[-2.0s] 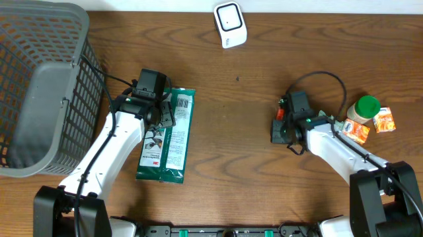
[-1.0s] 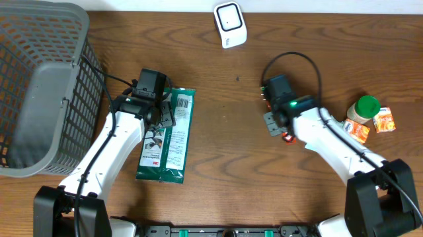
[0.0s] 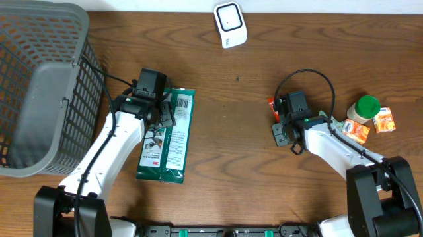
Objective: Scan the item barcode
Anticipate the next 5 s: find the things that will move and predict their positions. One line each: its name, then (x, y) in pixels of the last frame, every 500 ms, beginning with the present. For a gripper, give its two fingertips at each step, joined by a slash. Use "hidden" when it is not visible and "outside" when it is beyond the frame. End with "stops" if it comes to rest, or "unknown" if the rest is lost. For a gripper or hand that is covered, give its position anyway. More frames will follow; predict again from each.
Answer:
red Nescafe stick sachet: (280, 120) (284, 120) (284, 120) (284, 120) (284, 120) (282, 122) (276, 122) (276, 122) (279, 86) (283, 50) (274, 29)
robot's right gripper: (284, 132)/(285, 132) (271, 135)/(296, 128) (277, 136)/(291, 131) (273, 139)/(286, 133) (282, 120)/(293, 115) (281, 131)/(288, 128) (273, 134)/(282, 130) (277, 133)/(278, 133) (278, 121)/(278, 121) (293, 67)/(293, 67) (260, 39)/(260, 39)

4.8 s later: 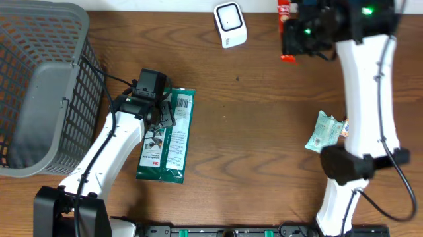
red Nescafe stick sachet: (286, 28) (258, 31) (235, 33) (235, 33) (245, 37) (269, 48) (295, 82) (323, 101) (329, 120) (329, 125) (329, 125)
robot's left gripper: (144, 121)/(167, 117) (144, 121)/(167, 117) (144, 121)/(167, 117) (144, 121)/(167, 117) (144, 121)/(167, 117) (144, 121)/(167, 117) (144, 121)/(167, 117) (144, 121)/(167, 116) (144, 121)/(167, 116) (144, 121)/(167, 116) (152, 121)/(158, 120)
robot's right gripper: (281, 44)/(281, 44) (244, 39)/(244, 39) (238, 42)/(238, 42) (237, 40)/(237, 40) (248, 42)/(248, 42) (280, 55)/(280, 55) (300, 102)/(300, 102) (342, 119)/(342, 119) (332, 121)/(356, 121) (304, 117)/(337, 119) (248, 111)/(275, 109)

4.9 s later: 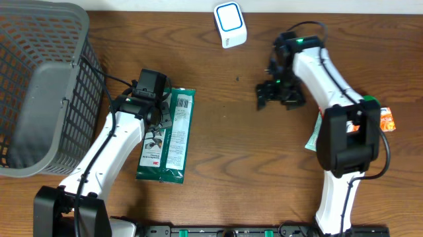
green and white 3M packet: (167, 135) (167, 135) (167, 135) (167, 135) (167, 135) (178, 135) (192, 135) (198, 135) stops
robot's left gripper: (148, 121)/(162, 119) (146, 124)/(151, 123) (138, 132)/(144, 131) (160, 130)/(166, 129) (140, 124)/(146, 123) (143, 128)/(149, 127) (166, 131)/(172, 130) (174, 133)/(179, 132) (174, 132)/(181, 131) (156, 129)/(180, 125) (166, 131)/(190, 129)
robot's right gripper: (258, 109)/(285, 109) (224, 121)/(252, 114) (227, 133)/(253, 126) (233, 130)/(246, 127) (233, 129)/(245, 126) (233, 129)/(244, 125) (231, 127)/(234, 126) (227, 132)/(229, 132) (217, 138)/(220, 137) stops

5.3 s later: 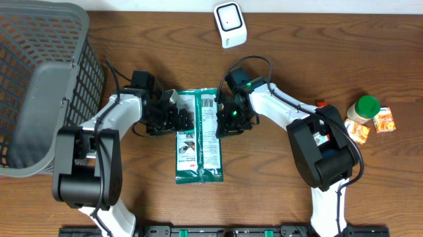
green and white 3M packet: (199, 136) (200, 136) (200, 137) (200, 136) (193, 138) (195, 139) (196, 141) (169, 119) (142, 83) (168, 55) (182, 25)
robot's left gripper: (174, 131)/(194, 128) (184, 134)/(200, 130) (187, 135)/(200, 132) (193, 135)/(207, 133) (194, 134)/(205, 133) (194, 135)/(202, 134) (198, 137)/(199, 137) (175, 113)/(177, 113) (144, 86)/(146, 87) (170, 68)/(171, 70) (191, 7)/(192, 9)
robot's right gripper: (218, 136)/(220, 136) (218, 136)/(218, 136) (217, 136)/(217, 136) (216, 136)/(216, 136) (211, 140)/(211, 140) (217, 140)/(217, 140) (231, 135)/(234, 136) (256, 131)/(260, 132) (289, 105)/(295, 106) (316, 101)/(349, 106) (317, 101)/(350, 106)

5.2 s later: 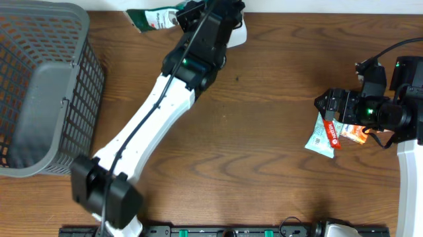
green and white 3M packet: (182, 12) (186, 18) (191, 25) (195, 30) (194, 32) (206, 45) (243, 106) (268, 119) (279, 124) (286, 126) (286, 126)
robot's left gripper: (191, 3)/(191, 5) (184, 13)/(185, 14) (193, 20)/(193, 21) (197, 31)/(198, 33) (200, 24)/(201, 26) (206, 48)/(207, 49) (250, 109)/(252, 110) (273, 118)/(276, 118) (260, 108)/(284, 111) (178, 92)/(205, 92) (165, 92)/(193, 91)

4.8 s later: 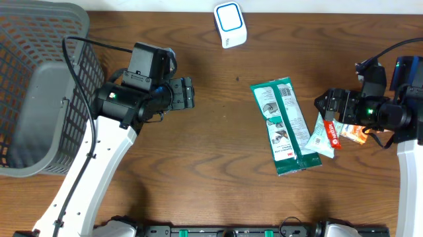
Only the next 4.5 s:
robot's right gripper: (317, 101)/(350, 106) (317, 101)/(350, 106) (317, 101)/(350, 106) (316, 101)/(349, 106) (319, 110)/(356, 110) (311, 139)/(351, 126) (316, 169)/(359, 153) (308, 145)/(351, 130) (310, 131)/(353, 123) (299, 136)/(334, 133)

